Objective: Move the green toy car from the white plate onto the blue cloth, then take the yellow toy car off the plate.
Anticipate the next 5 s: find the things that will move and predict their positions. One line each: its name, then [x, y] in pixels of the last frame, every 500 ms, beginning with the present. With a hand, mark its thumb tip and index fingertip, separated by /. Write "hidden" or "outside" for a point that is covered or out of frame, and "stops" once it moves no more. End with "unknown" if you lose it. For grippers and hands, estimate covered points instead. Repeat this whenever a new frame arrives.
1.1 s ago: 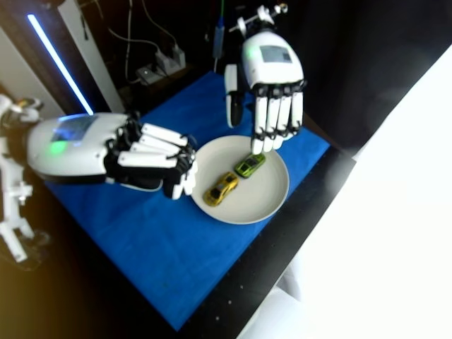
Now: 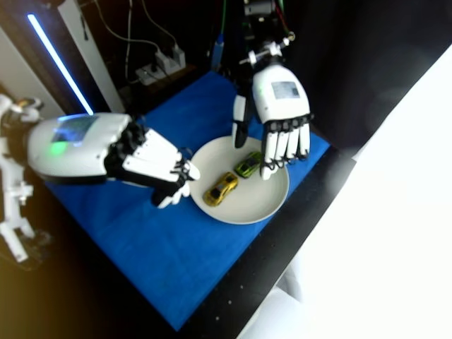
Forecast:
green toy car: [249, 165] [249, 165] [249, 165] [248, 163] [247, 161] [242, 155] [225, 132] [208, 110] [203, 107] stops
left hand: [158, 184]/[196, 175] [158, 184]/[195, 176] [158, 185]/[195, 177] [158, 187]/[194, 177] [157, 189]/[192, 178] [157, 190]/[192, 178] [157, 189]/[192, 177] [157, 188]/[193, 175] [160, 185]/[196, 175] [202, 189]/[227, 179] [212, 191]/[242, 179]
right hand: [238, 145]/[266, 177] [234, 150]/[259, 182] [233, 154]/[258, 184] [234, 154]/[256, 179] [236, 153]/[254, 173] [233, 148]/[249, 163] [216, 124]/[229, 137] [199, 99]/[209, 112] [186, 83]/[228, 105] [200, 81]/[234, 100] [204, 87]/[234, 103]

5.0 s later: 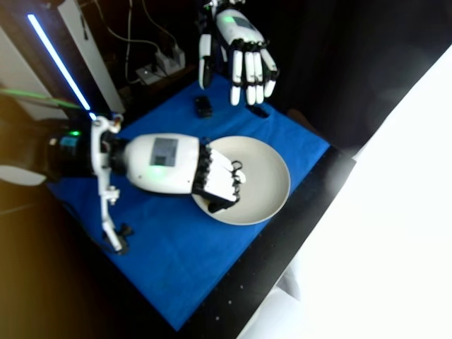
yellow toy car: [222, 190] [222, 190] [222, 190] [222, 190] [222, 190] [222, 190] [224, 198] [224, 199] [211, 198] hidden hidden
left hand: [212, 191]/[242, 179] [218, 188]/[238, 180] [216, 194]/[239, 186] [217, 194]/[239, 186] [219, 192]/[240, 186] [219, 193]/[240, 187] [219, 194]/[237, 191] [219, 195]/[236, 192] [205, 195]/[224, 191] [172, 184]/[195, 179] [137, 169]/[161, 165]

